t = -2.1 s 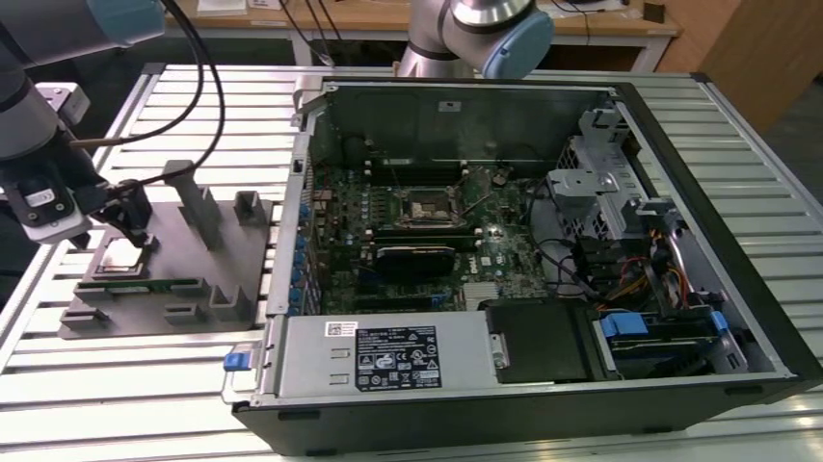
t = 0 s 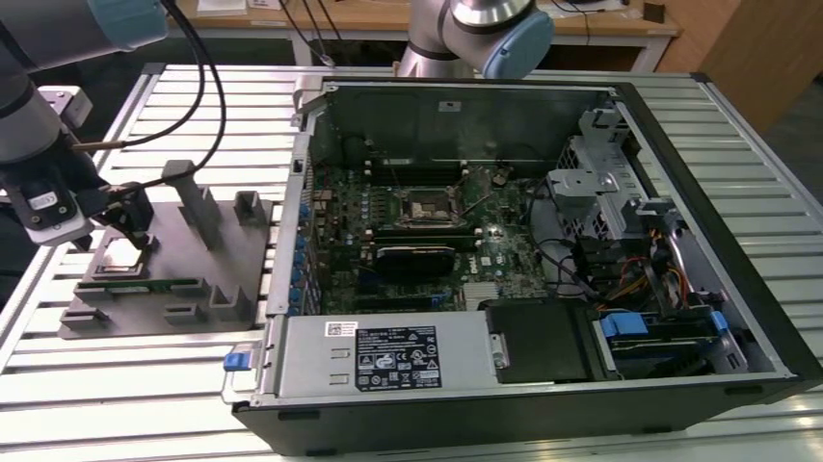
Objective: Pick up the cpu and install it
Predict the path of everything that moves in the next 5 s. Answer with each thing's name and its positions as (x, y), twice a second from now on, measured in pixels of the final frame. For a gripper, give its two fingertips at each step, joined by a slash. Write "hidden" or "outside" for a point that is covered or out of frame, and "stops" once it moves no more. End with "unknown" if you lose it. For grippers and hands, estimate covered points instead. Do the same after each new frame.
gripper: (147, 252)/(97, 254) (147, 253)/(98, 254) (148, 254)/(99, 254) (149, 256)/(101, 255) (151, 256)/(103, 256) (152, 258)/(104, 257) (152, 259)/(105, 259) (153, 261)/(105, 260) (153, 261)/(106, 261) (151, 262)/(109, 262) (148, 263)/(113, 262)

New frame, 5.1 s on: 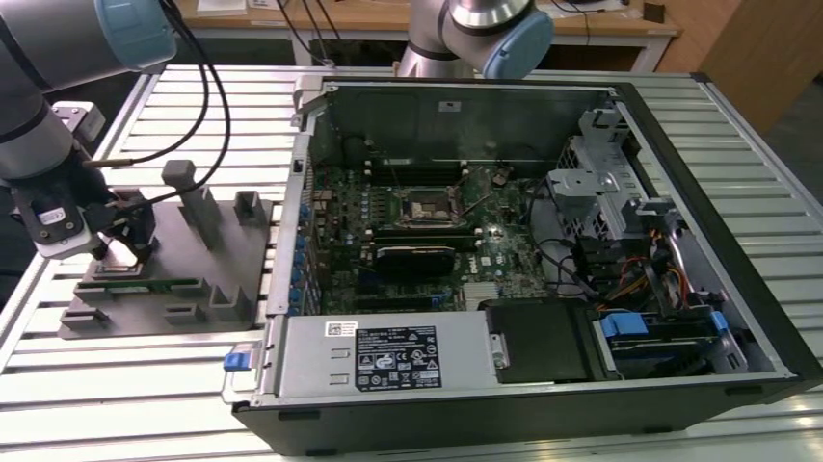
silver square CPU: (122, 255) (121, 254) (120, 252) (120, 252) (120, 253) (121, 254) (122, 255) (122, 255) (122, 255) (118, 251) (111, 243)

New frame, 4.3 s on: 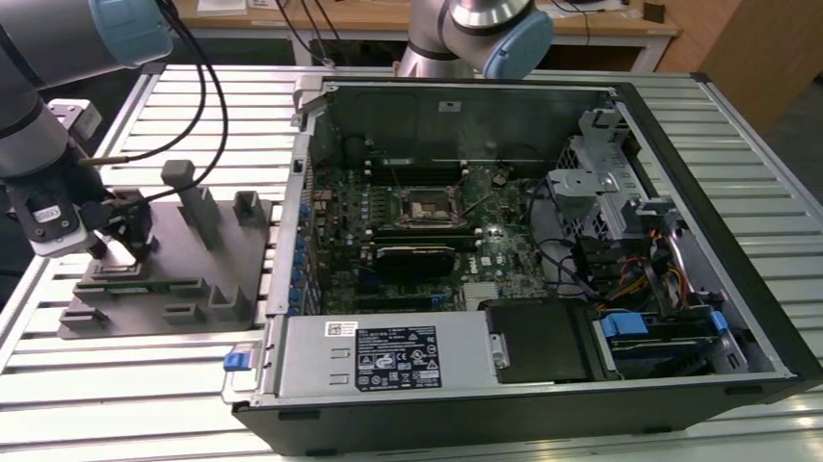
silver square CPU: (121, 254) (114, 246) (105, 237) (95, 226) (78, 208) (66, 197) (59, 191) (53, 185) (47, 178) (40, 171) (29, 159)
gripper: (145, 261)/(111, 261) (141, 256)/(106, 256) (134, 247)/(98, 247) (125, 236)/(88, 236) (107, 213)/(67, 212) (101, 205)/(60, 205) (96, 199)/(54, 198) (91, 193)/(49, 192) (86, 187)/(43, 186) (82, 181)/(38, 181) (74, 172)/(29, 171)

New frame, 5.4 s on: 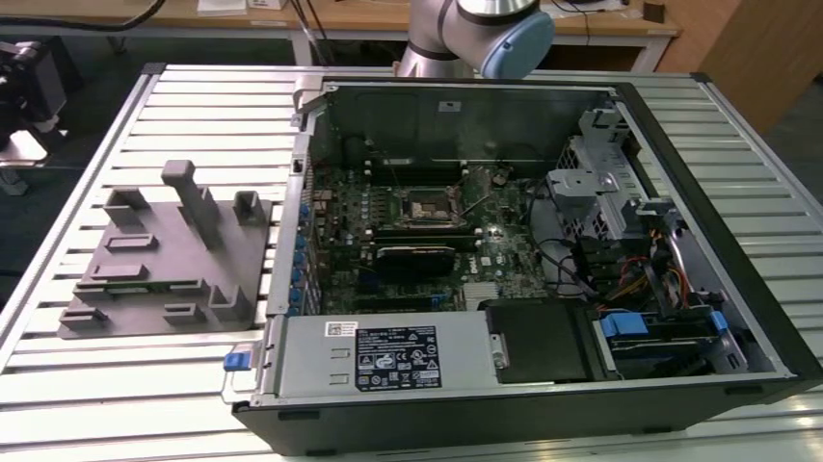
silver square CPU: (21, 150) (8, 134) (3, 126) (3, 126) (15, 126) (39, 126) (64, 126) (88, 126) (113, 126) (139, 126) (170, 126)
gripper: (65, 160)/(19, 158) (53, 145)/(5, 144) (48, 138)/outside (48, 138)/outside (57, 138)/(8, 137) (79, 138)/(31, 136) (104, 137)/(56, 136) (129, 137)/(81, 136) (150, 137)/(103, 136) (175, 137)/(128, 136) (200, 137)/(153, 136)

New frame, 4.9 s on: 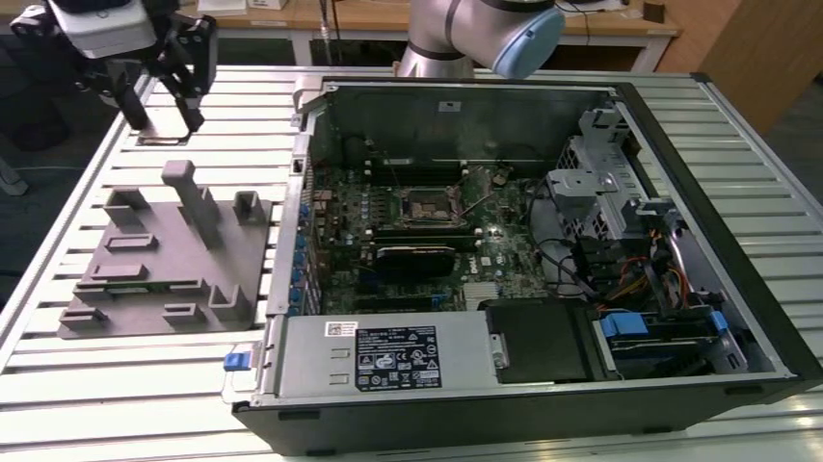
silver square CPU: (165, 126) (190, 126) (216, 127) (241, 127) (263, 127) (285, 127) (309, 127) (329, 127) (347, 127) (366, 127) (377, 127)
gripper: (195, 137)/(148, 136) (219, 138)/(173, 136) (243, 138)/(198, 136) (267, 137)/(222, 136) (291, 137)/(245, 136) (314, 137)/(269, 136) (337, 137)/(293, 136) (358, 137)/(314, 135) (374, 137)/(331, 135) (391, 136)/(347, 135) (402, 136)/(359, 135)

